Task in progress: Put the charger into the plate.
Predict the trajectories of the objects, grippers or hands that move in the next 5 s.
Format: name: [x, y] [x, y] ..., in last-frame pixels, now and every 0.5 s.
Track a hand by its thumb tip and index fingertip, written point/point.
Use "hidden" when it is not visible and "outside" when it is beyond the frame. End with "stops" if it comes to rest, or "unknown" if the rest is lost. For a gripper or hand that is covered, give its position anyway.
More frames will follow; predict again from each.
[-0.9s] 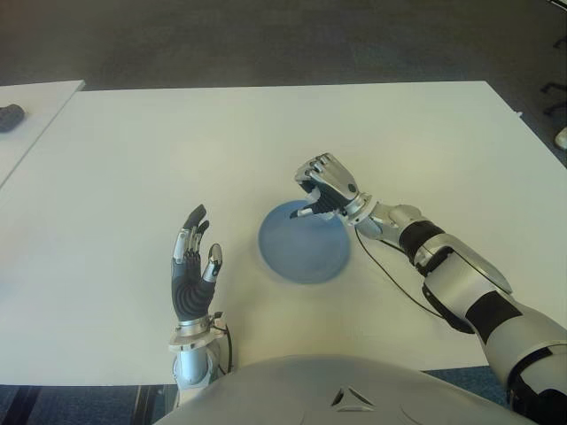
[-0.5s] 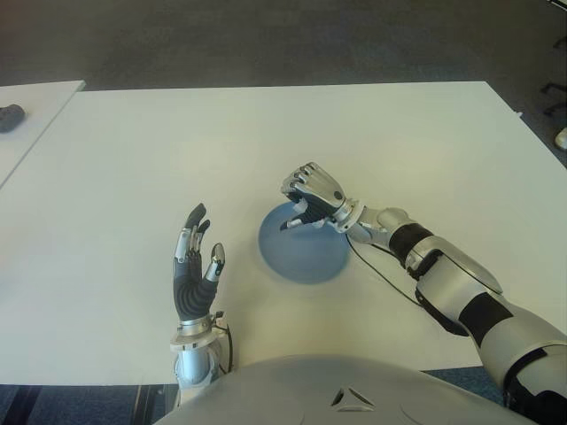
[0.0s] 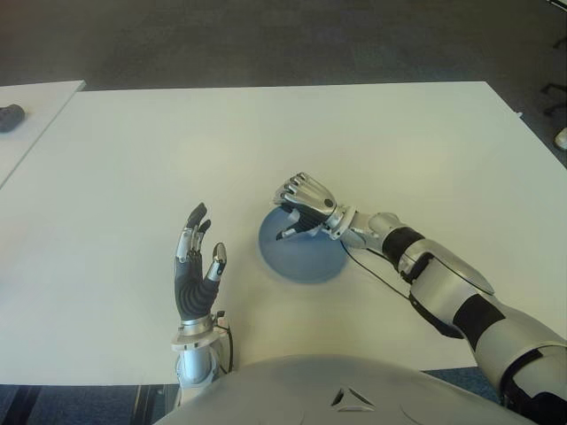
left robot hand: [220, 243]/[203, 204] [219, 243]/[202, 204] [218, 242]/[200, 204] [218, 241]/[196, 202] [219, 240]/[196, 202] [221, 240]/[198, 202] [219, 241]/[195, 201] [215, 241]/[192, 203] [211, 238]/[192, 207] [207, 226]/[189, 202] [199, 198]/[183, 177]
right robot hand: [276, 238]/[280, 205] [276, 246]/[276, 211] [275, 248]/[270, 215] [278, 252]/[259, 206] [280, 252]/[256, 202] [286, 243]/[264, 192] [298, 217]/[279, 165] [318, 187]/[305, 139] [345, 174]/[340, 134] [365, 164]/[365, 136] [371, 162]/[372, 151]

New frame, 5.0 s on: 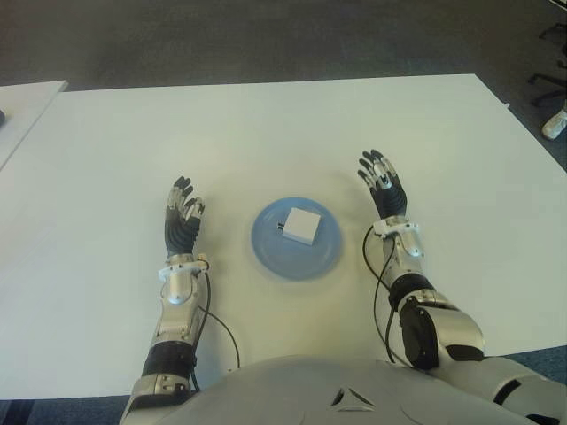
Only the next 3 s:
left robot hand: [199, 198]/[183, 177] [206, 200]/[190, 181] [210, 197]/[196, 176] [217, 199]/[205, 176] [226, 204]/[216, 181] [228, 209]/[217, 187] [230, 215]/[219, 193]
right robot hand: [371, 162]/[372, 151] [361, 168]/[362, 151] [358, 168]/[361, 151] [357, 168]/[359, 151] [357, 169]/[360, 152] [360, 175]/[366, 157] [362, 180]/[372, 162]

